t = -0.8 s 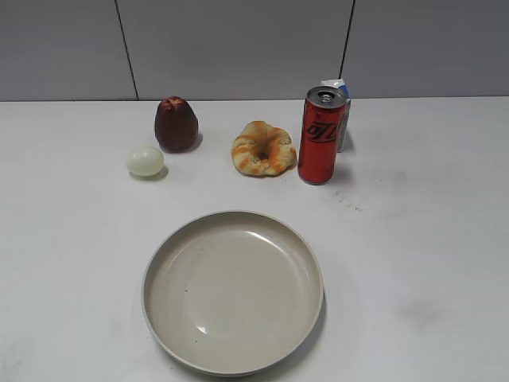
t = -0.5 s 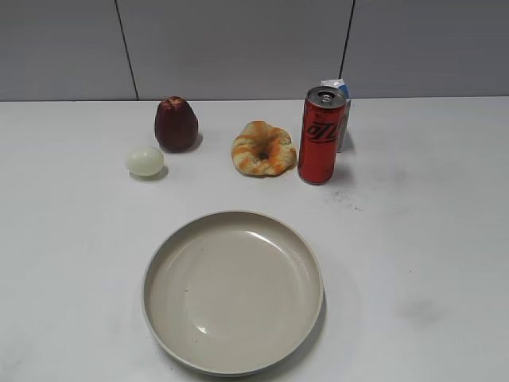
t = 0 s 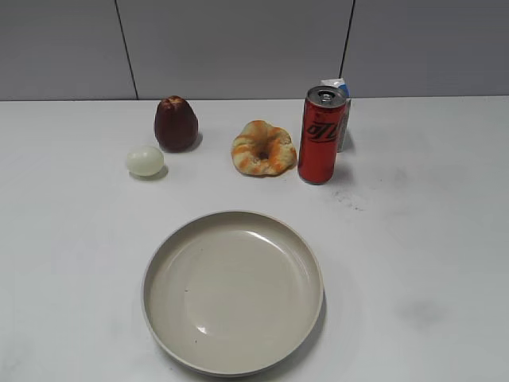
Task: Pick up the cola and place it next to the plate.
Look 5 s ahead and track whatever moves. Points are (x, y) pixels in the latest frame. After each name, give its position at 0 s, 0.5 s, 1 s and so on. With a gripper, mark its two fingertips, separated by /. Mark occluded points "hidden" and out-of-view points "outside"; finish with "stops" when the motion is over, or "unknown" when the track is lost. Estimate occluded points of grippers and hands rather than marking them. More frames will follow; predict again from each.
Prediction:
red cola can: (321, 135) (321, 135) (321, 135) (321, 132) (321, 116) (320, 99) (293, 65) (106, 145) (93, 223) (96, 233) (99, 243)
black robot gripper: outside outside outside (339, 84)/(392, 67) (326, 80)/(375, 65) (312, 76)/(358, 63) (277, 49)/(325, 35) (81, 134)/(137, 99) (65, 224)/(115, 181) (59, 217)/(114, 171) (52, 210)/(112, 161)

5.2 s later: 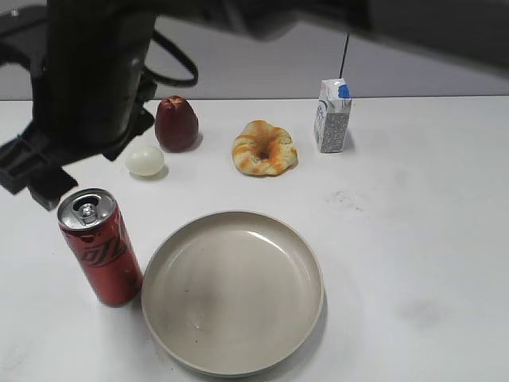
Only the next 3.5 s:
black robot gripper: (49, 207)/(111, 158) (241, 152)/(293, 116) (472, 109)/(507, 88) outside outside outside outside outside

